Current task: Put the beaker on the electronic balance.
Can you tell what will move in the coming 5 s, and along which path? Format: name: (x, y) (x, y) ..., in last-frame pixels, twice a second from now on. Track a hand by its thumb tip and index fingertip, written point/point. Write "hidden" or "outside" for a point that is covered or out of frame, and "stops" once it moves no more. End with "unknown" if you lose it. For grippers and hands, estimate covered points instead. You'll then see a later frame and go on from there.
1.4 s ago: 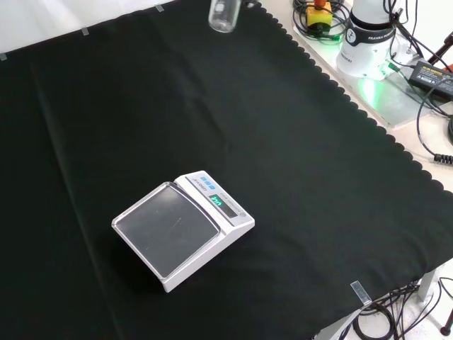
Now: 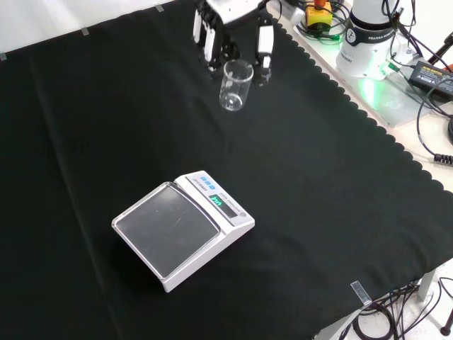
clear glass beaker: (236, 85) (217, 129) (181, 168) (175, 183) (177, 191) (179, 200) (179, 203) stops
robot hand: (260, 80)/(219, 73) (243, 122)/(197, 121) (206, 159)/(160, 164) (198, 173)/(154, 180) (198, 181)/(157, 190) (198, 189)/(159, 201) (198, 192)/(160, 204) (198, 193)/(160, 205) (198, 195)/(160, 206) (194, 200)/(109, 211) (169, 180)/(78, 187)

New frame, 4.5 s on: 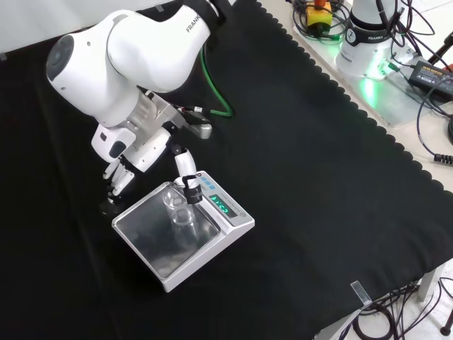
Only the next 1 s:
robot hand: (194, 200)/(109, 211) (169, 180)/(78, 187) (177, 151)/(91, 168)

